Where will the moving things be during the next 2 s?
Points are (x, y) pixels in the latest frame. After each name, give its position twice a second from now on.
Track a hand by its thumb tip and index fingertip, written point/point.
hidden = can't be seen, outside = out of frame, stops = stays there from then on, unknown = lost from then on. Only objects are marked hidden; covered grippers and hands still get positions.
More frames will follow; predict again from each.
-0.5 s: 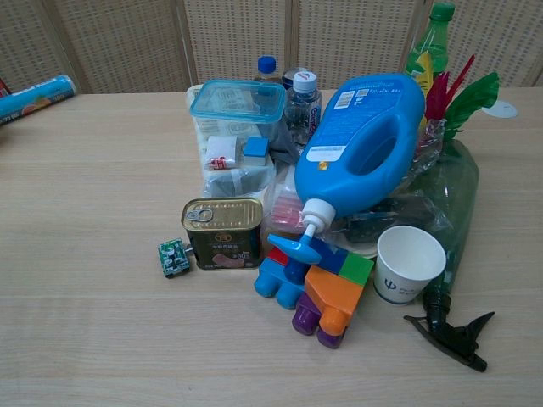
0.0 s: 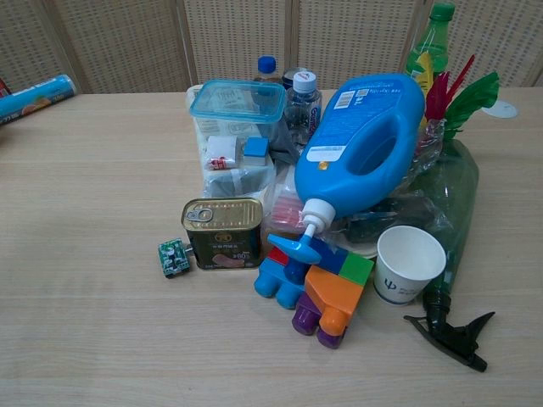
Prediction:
luncheon meat can: (222, 233) (222, 233) (222, 233) (220, 236) (211, 246)
robot hand: outside (75, 227)/(140, 137) (171, 244)/(232, 160) (199, 265)/(242, 192) (214, 262)/(224, 212)

